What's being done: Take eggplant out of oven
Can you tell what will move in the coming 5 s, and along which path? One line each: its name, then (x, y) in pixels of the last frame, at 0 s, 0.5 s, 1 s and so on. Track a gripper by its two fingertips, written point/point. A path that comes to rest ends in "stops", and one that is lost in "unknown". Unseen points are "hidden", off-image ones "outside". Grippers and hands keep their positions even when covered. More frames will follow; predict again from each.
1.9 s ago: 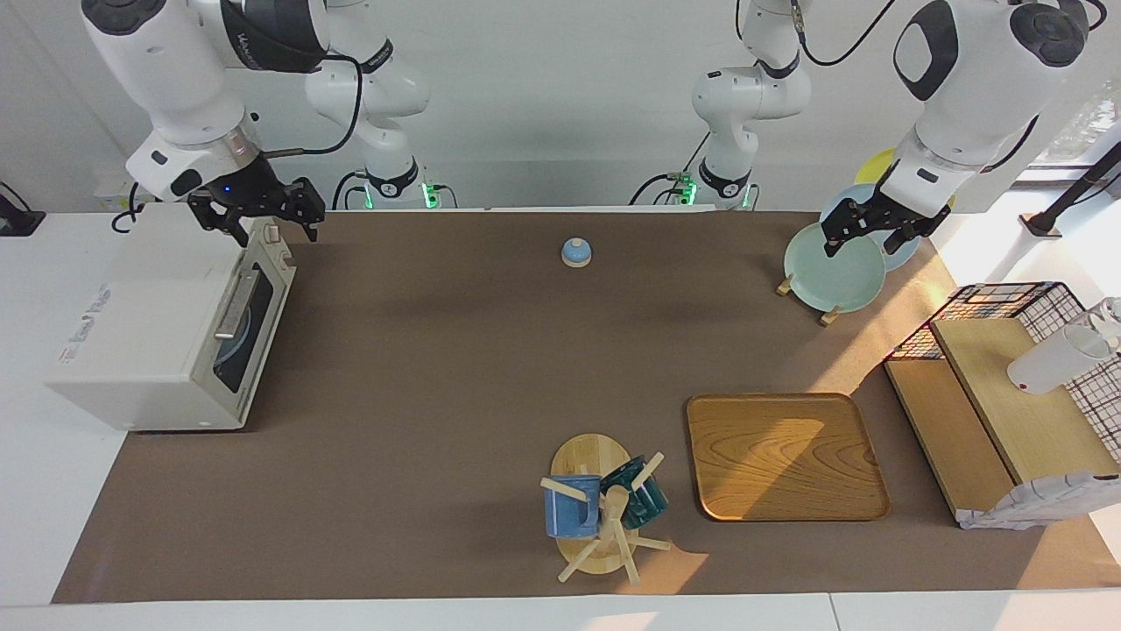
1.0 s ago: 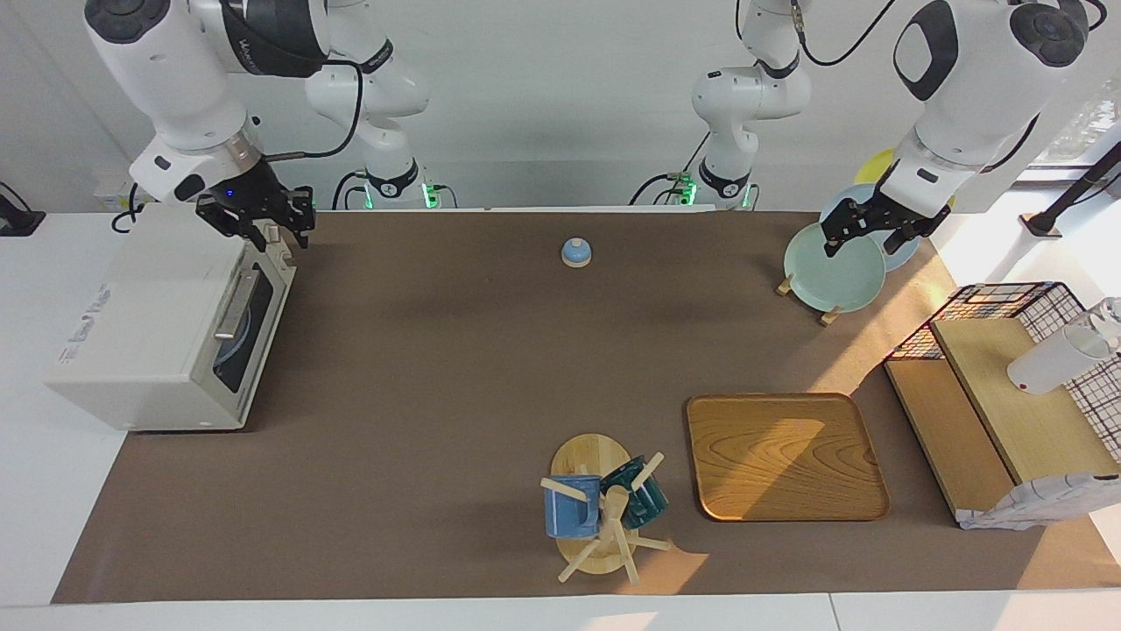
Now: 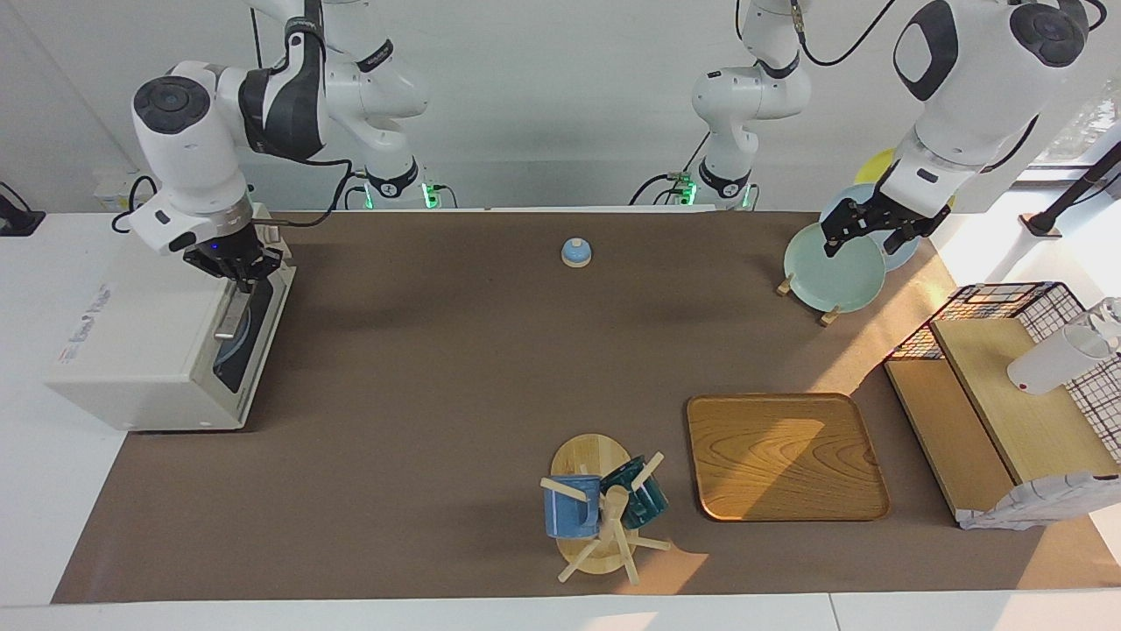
toaster oven door: (243, 331) (243, 331) (244, 331) (263, 337) (287, 345) (294, 349) (302, 352) stops
light blue plate: (231, 333) (231, 333) (231, 333) (231, 333) (234, 334) (239, 335) (245, 336) (249, 337) (252, 335) (336, 332) (453, 313)
dark purple eggplant: hidden hidden hidden hidden (228, 331) (236, 331) (243, 331) (249, 331) (252, 330) (323, 332) (439, 313)
robot's left gripper: (832, 252)/(888, 249) (832, 252)/(888, 249) (832, 252)/(888, 249) (833, 253)/(885, 250) (853, 256)/(858, 256) (854, 257)/(857, 257) (834, 254)/(882, 252) (833, 254)/(883, 251) (854, 257)/(856, 257) (852, 257)/(858, 257) (832, 254)/(885, 251)
robot's right gripper: (245, 288)/(246, 288) (239, 292)/(239, 292) (241, 297)/(242, 297) (304, 317)/(305, 317) (349, 352)/(349, 351) (365, 359)/(366, 359) (320, 331)/(352, 332) (294, 324)/(331, 323) (303, 326)/(308, 325) (371, 322)/(372, 321) (508, 298)/(510, 298)

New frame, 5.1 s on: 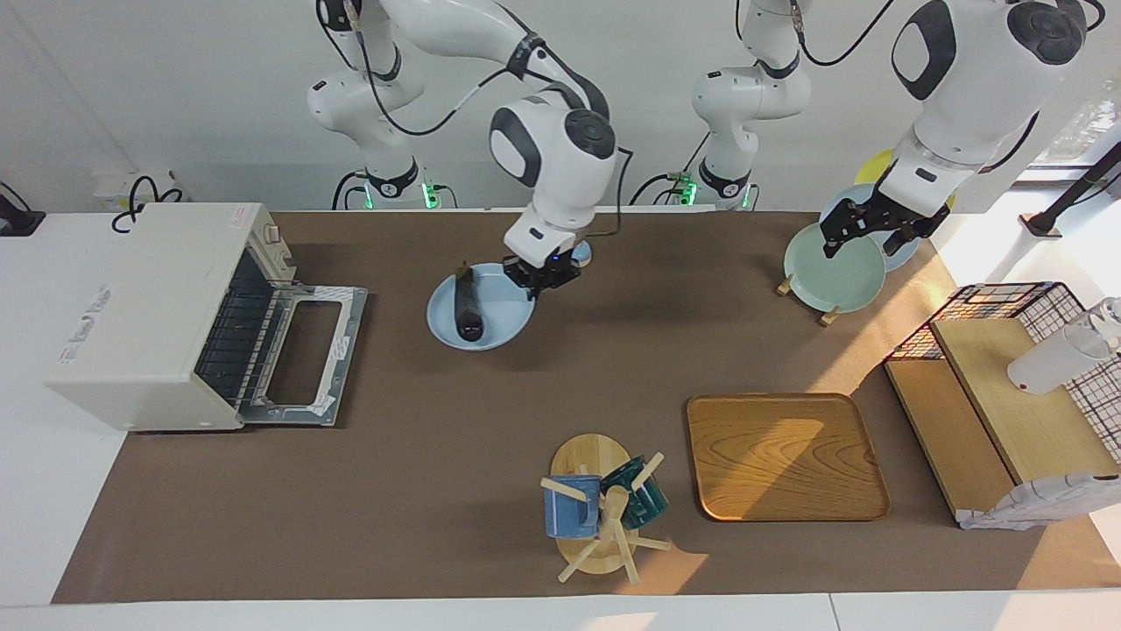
toaster oven door: (305, 354) (305, 354) (305, 354) (305, 354) (305, 354) (305, 354) (305, 354) (305, 354) (260, 331) (244, 331) (243, 331)
light blue plate: (480, 307) (587, 318) (590, 322) stops
dark purple eggplant: (468, 307) (568, 317) (571, 321) (591, 324) (595, 326) (594, 326) (595, 326) (595, 326) (594, 326) (592, 328) (637, 337)
robot's left gripper: (832, 253)/(888, 250) (838, 256)/(894, 252) (840, 258)/(897, 254) (841, 261)/(897, 257) (772, 282)/(828, 282) (639, 303)/(689, 311) (577, 320)/(622, 327) (569, 331)/(613, 333) (570, 337)/(603, 336) (581, 337)/(597, 336) (651, 350)/(669, 348)
robot's right gripper: (543, 301)/(544, 301) (632, 313)/(633, 313) (634, 325)/(649, 325) (573, 327)/(574, 327) (425, 333)/(426, 333) (379, 345)/(379, 346) (356, 351)/(357, 351) (354, 350)/(354, 350) (291, 308)/(291, 308) (248, 288)/(250, 288) (257, 251)/(293, 246)

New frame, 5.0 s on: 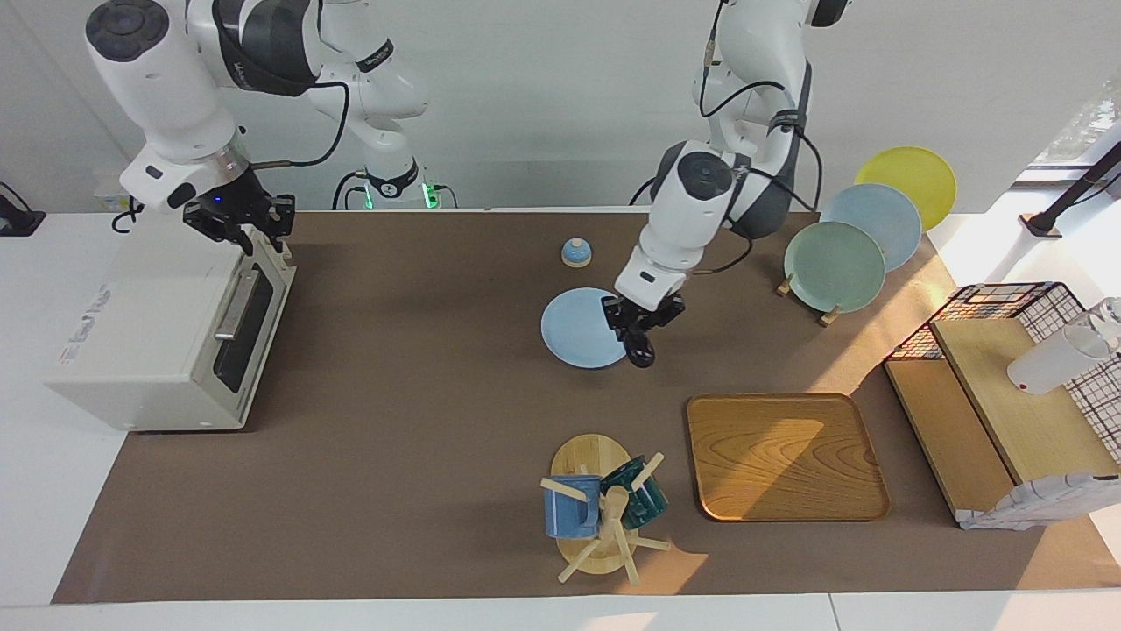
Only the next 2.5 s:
dark purple eggplant: (634, 335) (701, 383) (767, 432) (795, 453) stops
robot's left gripper: (644, 348)/(662, 346) (767, 400)/(784, 398) (783, 457)/(799, 455) (782, 461)/(801, 459) (799, 423)/(849, 420) (833, 316)/(886, 310)
robot's right gripper: (256, 251)/(290, 246) (263, 258)/(323, 249) (264, 260)/(325, 250) (262, 259)/(323, 250) (257, 252)/(319, 246) (249, 248)/(311, 248)

